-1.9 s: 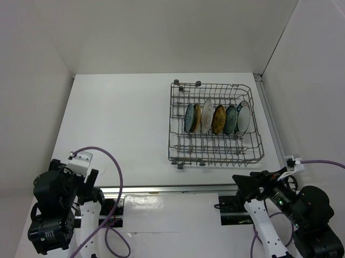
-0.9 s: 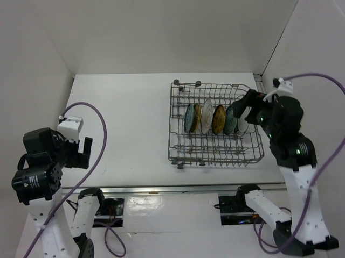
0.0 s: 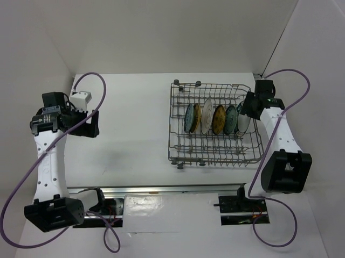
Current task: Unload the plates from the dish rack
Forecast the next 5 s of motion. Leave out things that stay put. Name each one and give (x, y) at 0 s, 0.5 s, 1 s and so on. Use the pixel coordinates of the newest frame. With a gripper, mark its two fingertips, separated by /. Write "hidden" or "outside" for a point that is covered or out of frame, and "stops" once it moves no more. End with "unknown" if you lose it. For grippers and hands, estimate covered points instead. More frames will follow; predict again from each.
white plate with green lettered rim: (243, 118) (243, 118) (230, 82) (163, 107) (131, 131) (128, 131) (130, 134) (134, 136) stops
robot's left gripper: (80, 129)/(98, 132) (82, 123)/(100, 126) (92, 118)/(108, 122) (106, 107)/(118, 111) (115, 120)/(123, 122) (122, 126)/(122, 126) (119, 131)/(119, 131) (123, 133)/(125, 132) (118, 134)/(128, 130) (107, 118)/(121, 117) (107, 115)/(123, 117)
robot's right gripper: (244, 114)/(256, 117) (249, 116)/(252, 117) (256, 82)/(256, 82) (168, 99)/(168, 98) (140, 123)/(140, 123) (138, 122)/(143, 120) (184, 85)/(200, 84) (229, 97)/(246, 103) (237, 119)/(252, 124) (230, 121)/(240, 124) (237, 122)/(238, 122)

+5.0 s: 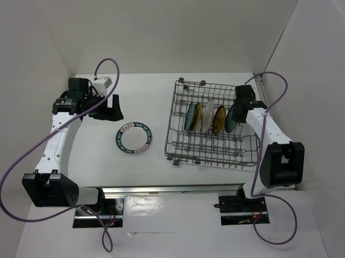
teal patterned plate: (232, 118) (200, 80) (152, 114) (126, 128) (114, 125) (95, 132) (97, 138) (98, 143) stops
yellow patterned plate: (219, 120) (219, 120) (219, 120) (219, 120) hidden (219, 120) (219, 120) (219, 120) (219, 118) (226, 85) (173, 108)
robot's left gripper: (107, 115)/(123, 117) (116, 114)/(129, 118) (118, 113)/(130, 117) (124, 121)/(125, 121) (113, 122)/(113, 122) (83, 131)/(83, 131) (85, 140)/(86, 140) (83, 149)/(90, 143) (70, 134)/(80, 129) (89, 119)/(102, 119) (105, 118)/(116, 121)
robot's right gripper: (238, 120)/(239, 120) (207, 84)/(209, 84) (144, 127)/(145, 127) (139, 130)/(139, 129) (138, 117)/(149, 114) (188, 93)/(205, 95) (214, 111)/(231, 115) (217, 117)/(233, 121) (222, 123)/(223, 123) (236, 94)/(238, 95) (156, 106)/(157, 106)

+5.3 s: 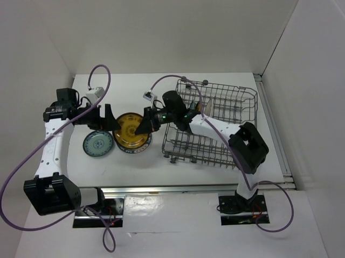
yellow patterned plate: (132, 131) (122, 127) (106, 130) (95, 142) (98, 144) stops
white plate with thin dark rim: (207, 116) (207, 116) (207, 116) (207, 116) (207, 116) (207, 116) (208, 117) (211, 111) (195, 94) (150, 118) (129, 131)
yellow patterned plate: (196, 115) (196, 115) (196, 115) (196, 115) (196, 115) (196, 115) (197, 116) (199, 122) stops
teal patterned plate: (190, 114) (190, 114) (190, 114) (190, 114) (190, 114) (190, 114) (191, 116) (193, 123) (194, 126) stops
gray wire dish rack: (212, 123) (212, 123) (212, 123) (212, 123) (212, 123) (212, 123) (213, 124) (217, 126) stops
robot's left gripper: (108, 125)/(120, 127) (119, 130)/(119, 130) (85, 132)/(85, 132) (84, 146)/(84, 146) (81, 152)/(90, 146) (71, 140)/(83, 136) (76, 137)/(88, 134) (79, 131)/(91, 128) (85, 127)/(99, 125) (102, 126)/(113, 127) (117, 131)/(117, 131)
robot's right gripper: (135, 132)/(136, 132) (132, 133)/(133, 133) (135, 118)/(144, 114) (155, 107)/(169, 102) (160, 109)/(174, 104) (209, 101)/(226, 105) (208, 116)/(219, 118) (218, 117)/(219, 117) (216, 91)/(216, 91) (150, 123)/(150, 123) (138, 130)/(138, 130)

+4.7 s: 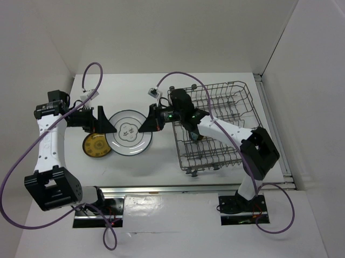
white plate with thin dark rim: (128, 133) (129, 129) (130, 135) (132, 137) (134, 138) (135, 140) stops
yellow patterned plate: (200, 125) (200, 125) (200, 125) (200, 125) (200, 125) (200, 125) (201, 122) (201, 107) (165, 99) (136, 127) (132, 127)
robot's left gripper: (107, 128)/(116, 130) (116, 130)/(116, 130) (119, 136)/(119, 136) (118, 135)/(124, 135) (116, 134)/(127, 137) (112, 121)/(124, 126) (107, 119)/(121, 124) (108, 119)/(122, 124) (116, 111)/(129, 116) (118, 120)/(130, 124) (122, 125)/(122, 125)
robot's right gripper: (139, 130)/(139, 129) (136, 128)/(140, 126) (153, 114)/(164, 111) (165, 109)/(179, 106) (191, 109)/(206, 108) (206, 122)/(216, 122) (202, 127)/(206, 126) (212, 104)/(214, 104) (165, 104)/(166, 104) (141, 128)/(141, 128) (137, 128)/(142, 126)

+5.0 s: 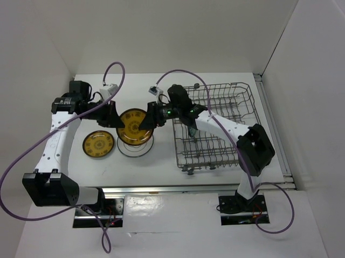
yellow patterned plate: (135, 127) (96, 137) (93, 143) (98, 144) stops
teal patterned plate: (192, 123) (192, 123) (192, 123) (192, 123) (192, 123) (192, 123) (195, 121) (166, 114) (136, 125) (125, 133) (110, 130)
robot's left gripper: (123, 125)/(123, 125) (81, 140)/(81, 140) (83, 148)/(83, 147) (82, 148)/(91, 145) (81, 147)/(92, 145) (80, 138)/(92, 137) (80, 135)/(92, 134) (90, 127)/(102, 126) (105, 129)/(115, 130) (114, 133)/(114, 133) (97, 131)/(97, 131)
robot's right gripper: (138, 128)/(142, 127) (141, 122)/(151, 119) (146, 121)/(157, 116) (150, 121)/(162, 117) (181, 106)/(199, 106) (191, 121)/(207, 121) (200, 120)/(201, 120) (179, 97)/(181, 96) (136, 129)/(137, 129) (130, 132)/(131, 132) (127, 130)/(134, 128)

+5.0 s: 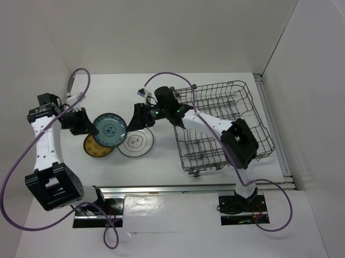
teal patterned plate: (109, 130) (100, 140) stops
gray wire dish rack: (218, 126) (218, 126) (218, 126) (218, 126) (218, 126) (218, 126) (218, 126) (218, 126) (218, 126) (217, 122) (216, 120)
robot's left gripper: (97, 131)/(97, 131) (86, 147)/(86, 147) (81, 150)/(89, 146) (81, 149)/(90, 145) (71, 138)/(84, 134) (54, 130)/(70, 126) (51, 132)/(68, 129) (54, 135)/(71, 132) (56, 138)/(73, 135) stops
robot's right gripper: (127, 130)/(134, 128) (141, 111)/(152, 106) (172, 113)/(187, 112) (210, 121)/(223, 124) (213, 126)/(226, 130) (227, 113)/(246, 119) (225, 123)/(244, 129) (180, 155)/(196, 150) (178, 158)/(183, 157) (174, 148)/(175, 148) (170, 144)/(179, 143)

